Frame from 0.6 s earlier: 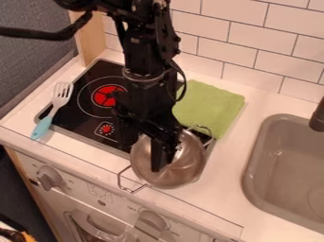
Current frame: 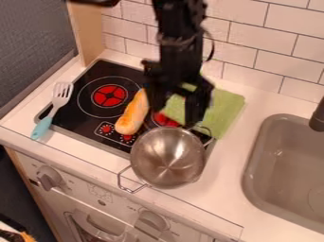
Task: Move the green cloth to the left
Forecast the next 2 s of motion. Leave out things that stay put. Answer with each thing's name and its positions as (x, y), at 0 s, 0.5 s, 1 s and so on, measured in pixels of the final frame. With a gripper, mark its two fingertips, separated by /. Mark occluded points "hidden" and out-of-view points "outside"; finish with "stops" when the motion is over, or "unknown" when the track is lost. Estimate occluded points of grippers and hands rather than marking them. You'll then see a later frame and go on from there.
green cloth: (204, 108) (204, 108) (202, 106) (188, 99) (152, 90)
toy bread loaf: (135, 111) (135, 111) (135, 111) (129, 111) (113, 111)
black robot gripper: (156, 110)/(191, 125) (178, 99)/(210, 112) (185, 101)/(216, 114) (171, 95)/(200, 106) (135, 85)/(163, 95)

